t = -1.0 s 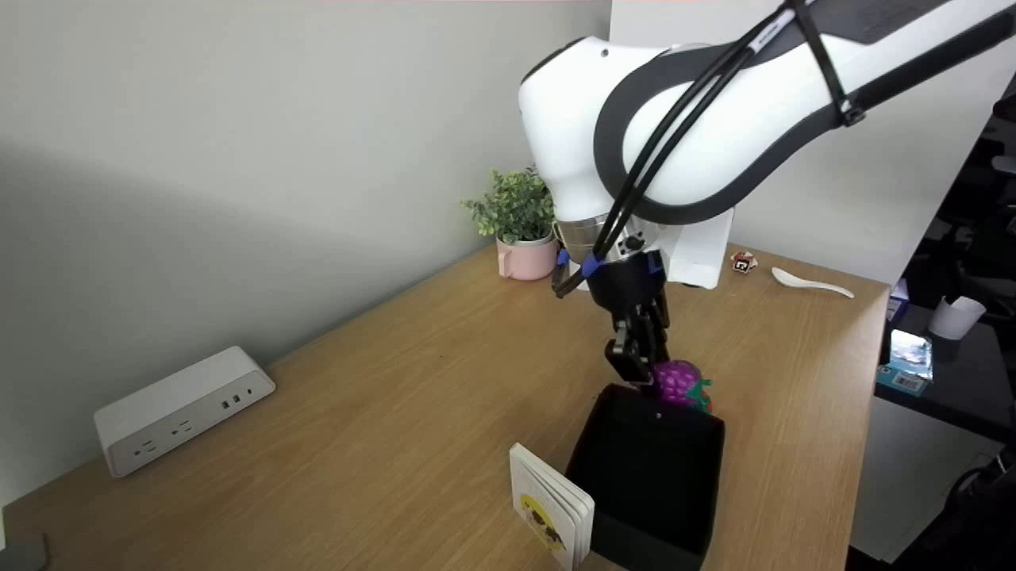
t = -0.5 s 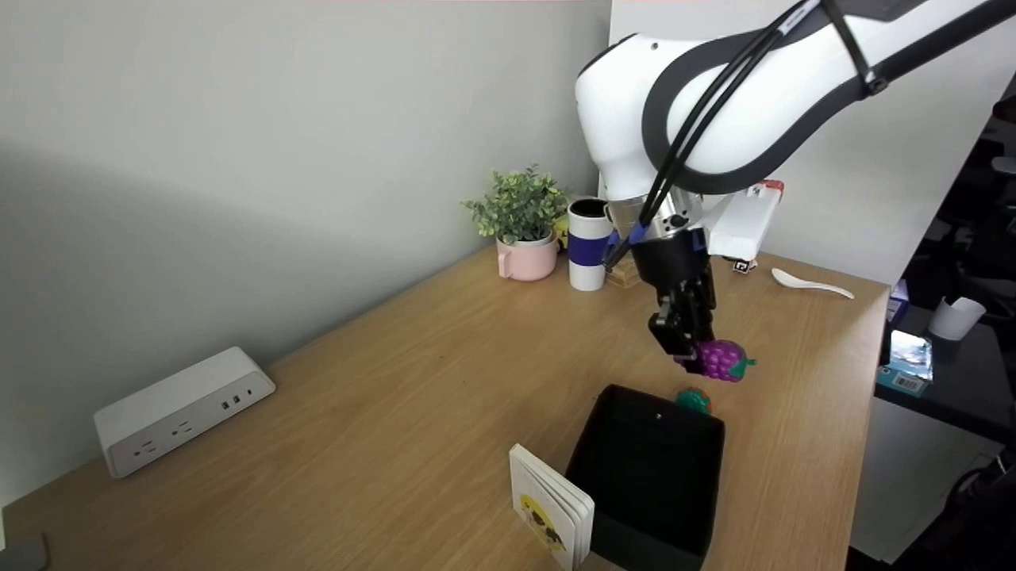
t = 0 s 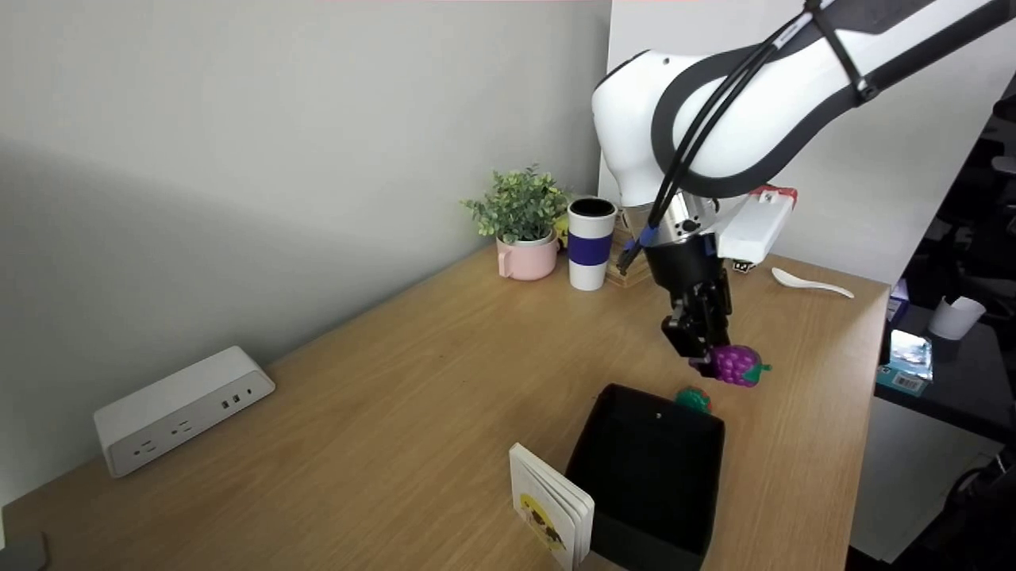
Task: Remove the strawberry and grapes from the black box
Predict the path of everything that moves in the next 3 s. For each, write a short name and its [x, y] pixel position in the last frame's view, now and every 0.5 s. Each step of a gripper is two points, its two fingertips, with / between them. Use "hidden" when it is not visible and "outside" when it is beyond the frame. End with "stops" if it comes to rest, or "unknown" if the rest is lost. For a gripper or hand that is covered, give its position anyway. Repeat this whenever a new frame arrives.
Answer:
purple toy grapes: [737, 365] [750, 367] [732, 384] [726, 388] [722, 391] [717, 394] [712, 398]
gripper: [721, 357]/[712, 376] [744, 359]/[731, 373] [724, 377]/[711, 391] [718, 382]/[705, 397] [720, 377]/[701, 398] [720, 365]/[691, 397] [722, 329]/[692, 370]

